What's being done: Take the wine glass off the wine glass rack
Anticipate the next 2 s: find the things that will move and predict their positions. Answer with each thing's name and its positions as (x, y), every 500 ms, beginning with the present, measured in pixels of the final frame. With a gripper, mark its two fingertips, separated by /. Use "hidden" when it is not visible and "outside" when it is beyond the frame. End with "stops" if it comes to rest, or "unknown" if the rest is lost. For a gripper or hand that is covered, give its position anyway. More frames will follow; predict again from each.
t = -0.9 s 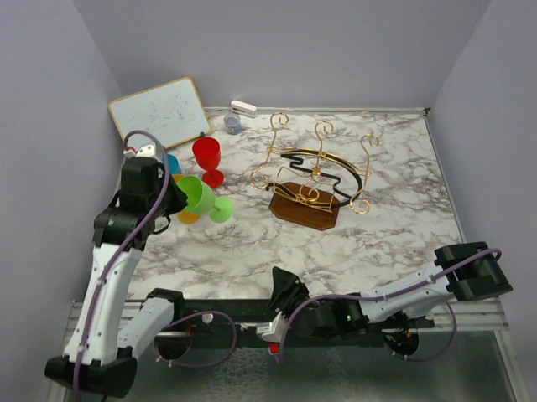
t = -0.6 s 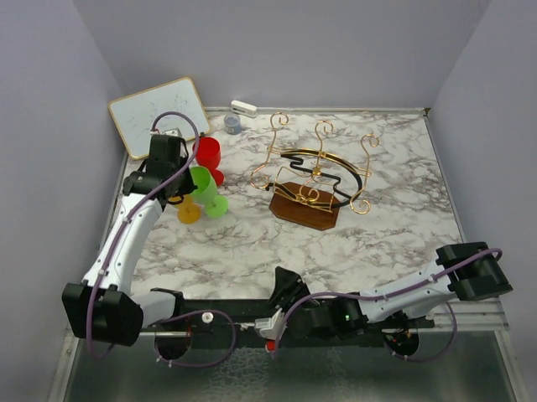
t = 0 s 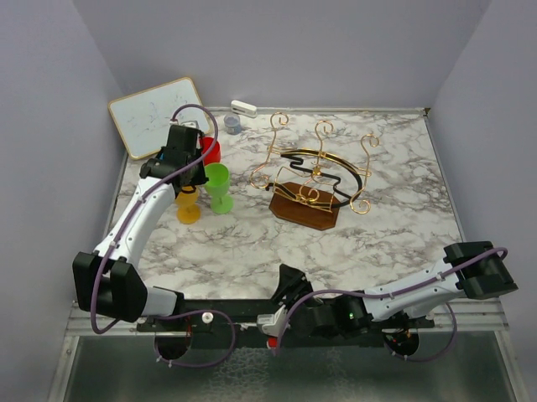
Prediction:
robot's left gripper: (197, 177)/(201, 177) (193, 170)/(198, 169) (180, 162)/(185, 161) (169, 176)/(174, 175) (163, 181)/(168, 180)
robot's right gripper: (284, 277)/(280, 266) (283, 276)/(279, 265) (244, 206)/(254, 186) (411, 120)/(432, 124) (381, 192)/(399, 197)

